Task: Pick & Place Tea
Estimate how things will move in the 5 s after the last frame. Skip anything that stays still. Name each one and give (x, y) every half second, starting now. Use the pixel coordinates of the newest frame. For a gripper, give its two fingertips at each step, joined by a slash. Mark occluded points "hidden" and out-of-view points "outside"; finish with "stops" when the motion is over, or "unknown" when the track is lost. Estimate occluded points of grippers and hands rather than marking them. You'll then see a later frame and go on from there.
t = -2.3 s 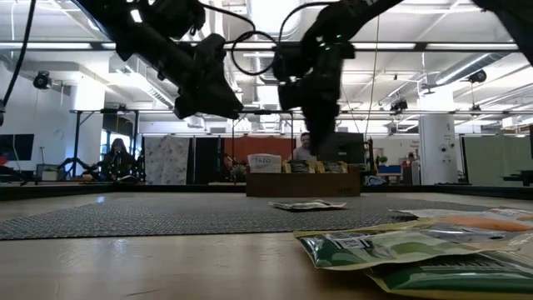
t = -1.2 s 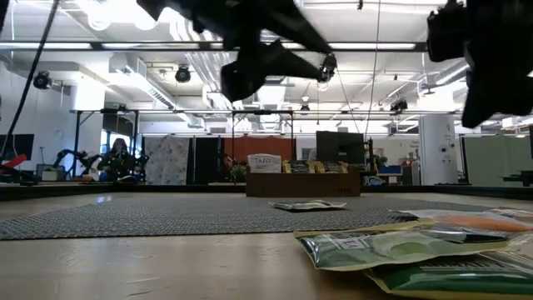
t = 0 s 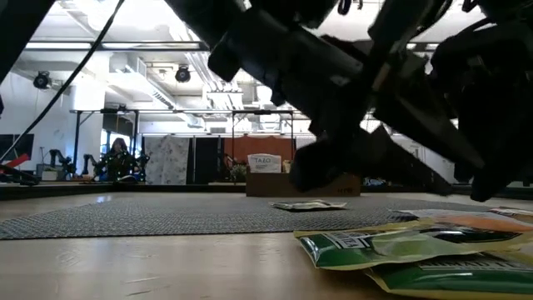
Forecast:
white and orange tea packet: (465, 219) (464, 218) (463, 217) (451, 213) (441, 211) (428, 203) (389, 155) (339, 109) (290, 119) (258, 141) (262, 153)
robot's left gripper: (450, 182)/(477, 158) (451, 221)/(480, 202) (443, 221)/(470, 204) (446, 208)/(472, 191) (444, 205)/(468, 189) (443, 203)/(467, 188) (386, 121)/(406, 106) (259, 60)/(271, 47) (217, 90)/(223, 78) (214, 105)/(218, 95) (209, 108)/(214, 99)
robot's right gripper: (465, 181)/(480, 199) (471, 181)/(485, 200) (469, 190)/(482, 208) (447, 192)/(458, 206) (444, 193)/(451, 204) (445, 197)/(445, 197) (404, 136)/(404, 136) (351, 84)/(351, 84) (302, 118)/(302, 118) (262, 129)/(262, 129) (272, 142)/(272, 142)

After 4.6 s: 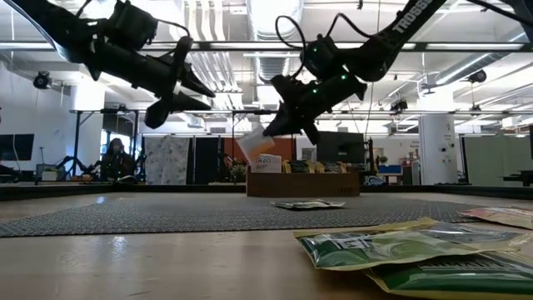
white and orange tea packet: (255, 145) (264, 155) (264, 157) (266, 161) stops
robot's left gripper: (212, 107)/(217, 97) (209, 109)/(214, 99) (208, 109)/(213, 100) (207, 111)/(212, 102) (207, 112)/(212, 103) (207, 112)/(212, 103) (207, 112)/(212, 103) (206, 113)/(211, 104) (206, 114)/(211, 105) stops
robot's right gripper: (263, 134)/(263, 134) (272, 145)/(272, 145) (272, 151)/(272, 151) (274, 156)/(274, 156) (273, 155)/(273, 156) (275, 157)/(281, 160) (262, 149)/(267, 151) (264, 154)/(266, 155) (269, 153)/(269, 153) (265, 148)/(265, 149) (269, 162)/(269, 162)

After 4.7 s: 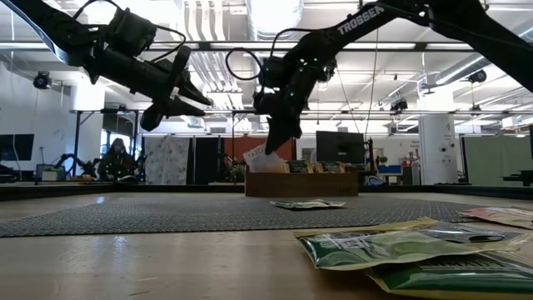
green tea packet: (308, 205) (308, 205) (308, 205) (308, 205) (308, 205) (308, 205) (308, 205) (308, 205) (308, 204) (308, 200) (306, 193)
robot's left gripper: (206, 114)/(211, 105) (204, 117)/(210, 108) (204, 117)/(210, 108) (204, 117)/(210, 108) (204, 117)/(210, 109) (215, 116)/(218, 106) (257, 139)/(259, 127) (281, 181)/(284, 169) (279, 199)/(284, 188) (283, 212)/(288, 202) (284, 200)/(289, 190)
robot's right gripper: (266, 153)/(266, 153) (271, 164)/(271, 164) (276, 166)/(276, 166) (279, 156)/(282, 158) (325, 150)/(326, 153) (368, 160)/(372, 166) (350, 173)/(361, 186) (334, 186)/(348, 199) (328, 191)/(341, 203) (320, 193)/(329, 202) (323, 185)/(323, 185)

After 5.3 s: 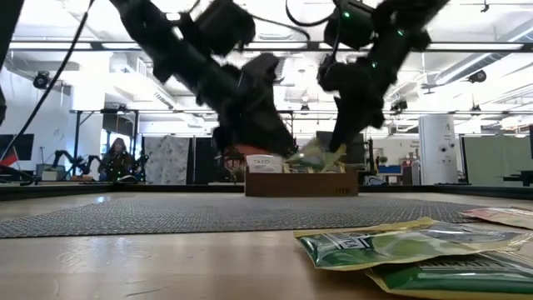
green tea packet: (315, 157) (301, 144) (304, 167) (301, 172) stops
green tea packet: (404, 245) (404, 245) (404, 245) (404, 245) (404, 245) (404, 245) (404, 245) (404, 245) (391, 238) (388, 246) (386, 254)
green tea packet: (462, 273) (462, 273) (462, 273) (462, 273) (462, 273) (462, 273) (462, 273) (462, 273) (462, 260) (468, 264) (475, 269)
robot's left gripper: (286, 155)/(292, 147) (281, 105)/(288, 96) (273, 109)/(281, 101) (270, 113)/(277, 105) (270, 113)/(277, 105) (270, 111)/(277, 103) (297, 95)/(303, 80) (288, 130)/(293, 109) (236, 138)/(227, 104) (237, 126)/(218, 64) (296, 87)/outside
robot's right gripper: (333, 149)/(333, 149) (308, 133)/(308, 133) (304, 159)/(304, 159) (302, 157)/(302, 157) (303, 161)/(301, 159) (345, 131)/(342, 132) (470, 129)/(461, 139) (513, 132)/(507, 157) (463, 196)/(468, 229) (408, 194)/(423, 219) (408, 164)/(417, 185)

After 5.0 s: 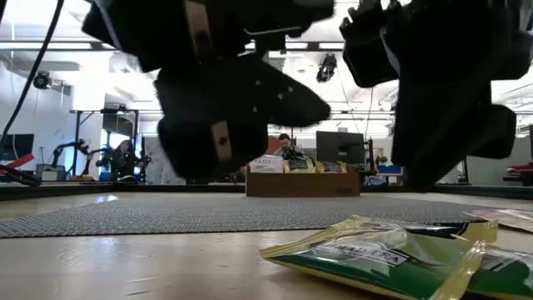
green tea packet: (386, 254) (386, 254) (386, 255) (382, 253) (370, 246) (358, 239) (350, 229) (347, 216) (344, 203) (334, 175) (320, 138)
green tea packet: (475, 269) (475, 269) (475, 269) (473, 265) (468, 256) (463, 247) (460, 242) stops
robot's left gripper: (296, 87)/outside (422, 187)/(473, 84) (419, 262)/(475, 184) outside/(407, 279) (340, 265)/(369, 259) (333, 279)/(361, 273) (334, 279)/(363, 273) (351, 270)/(382, 260) (356, 247)/(387, 233) (303, 57)/(319, 34) (235, 8)/outside
robot's right gripper: (408, 164)/(417, 185) (428, 179)/(433, 203) (410, 135)/(412, 171) (411, 153)/(412, 186) (388, 159)/(393, 185) (363, 178)/(372, 197) (384, 200)/(391, 212) (374, 192)/(380, 207) (368, 187)/(368, 188) (381, 123)/(381, 123) (327, 88)/(327, 88)

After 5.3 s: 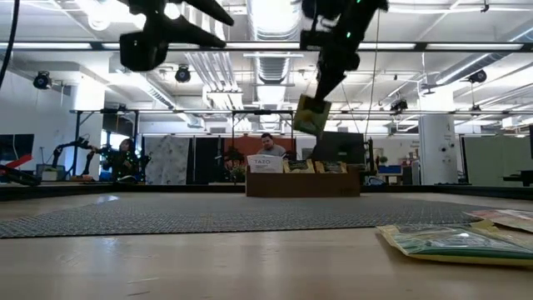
green tea packet: (311, 116) (305, 146) (305, 161) (300, 169) stops
robot's left gripper: (224, 42)/(232, 22) (228, 64)/(236, 48) (226, 71)/(234, 56) (224, 75)/(232, 60) (224, 75)/(232, 60) (231, 62)/(236, 44) (284, 61)/(285, 35) (410, 52)/(419, 20) (514, 124)/outside (492, 210)/(508, 201) (476, 221)/(493, 213)
robot's right gripper: (316, 102)/(316, 102) (308, 137)/(308, 137) (306, 149)/(306, 149) (299, 160)/(299, 160) (298, 157)/(297, 156) (322, 106)/(323, 108) (429, 93)/(431, 102) outside outside outside outside

